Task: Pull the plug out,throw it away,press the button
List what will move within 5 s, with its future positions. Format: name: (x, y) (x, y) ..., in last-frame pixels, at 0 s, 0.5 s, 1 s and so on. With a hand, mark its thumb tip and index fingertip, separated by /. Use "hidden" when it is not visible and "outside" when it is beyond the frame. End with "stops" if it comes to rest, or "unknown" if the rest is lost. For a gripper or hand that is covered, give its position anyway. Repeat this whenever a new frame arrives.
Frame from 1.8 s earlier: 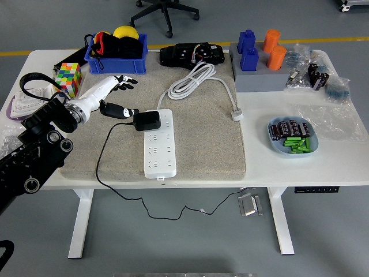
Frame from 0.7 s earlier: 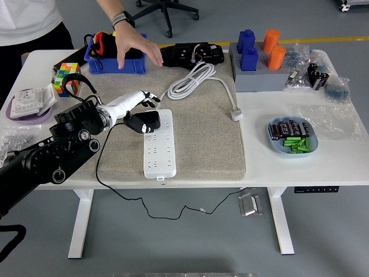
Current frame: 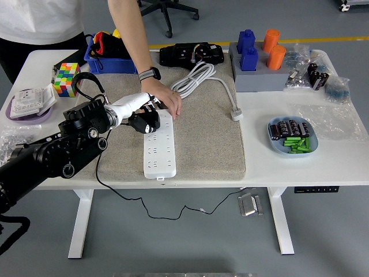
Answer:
black power adapter plug: (146, 121) (147, 121) (130, 115) (116, 112) (109, 122) (107, 123) (105, 121) (105, 121) hidden hidden hidden
white and black robot hand: (155, 130)/(162, 107) (156, 128)/(162, 111) (140, 120)/(145, 104) (125, 116)/(129, 101) (118, 125)/(122, 109) (121, 125)/(122, 97) (146, 117)/(142, 80) (165, 115)/(166, 89) (152, 120)/(160, 113) (149, 117)/(157, 115) (150, 117)/(159, 115)
human hand with wristwatch on the right: (145, 110)/(174, 119) (145, 110)/(175, 119) (144, 110)/(176, 116) (139, 92)/(168, 96) (122, 24)/(130, 30) outside outside (150, 102)/(173, 111) (146, 110)/(175, 120) stops

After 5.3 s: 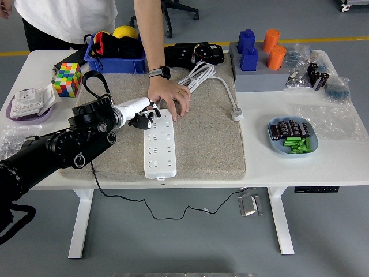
white and black robot hand: (152, 118)/(160, 117) (152, 119)/(160, 118) (152, 119)/(160, 118) (147, 91)/(157, 86) (119, 80)/(119, 73) (95, 80)/(77, 55) (85, 76)/(65, 49) (84, 82)/(63, 55) (86, 85)/(64, 60) (84, 87)/(63, 63) (84, 88)/(62, 63)
human hand with wristwatch on the right: (146, 110)/(175, 121) (146, 110)/(176, 121) (147, 111)/(176, 121) (146, 110)/(176, 120) (74, 39)/(88, 45) outside outside outside outside outside outside
human hand on the left: (10, 13)/(7, 18) (10, 14)/(6, 19) (11, 14)/(8, 20) (17, 17)/(14, 22) (13, 12)/(10, 15) outside outside outside outside outside outside

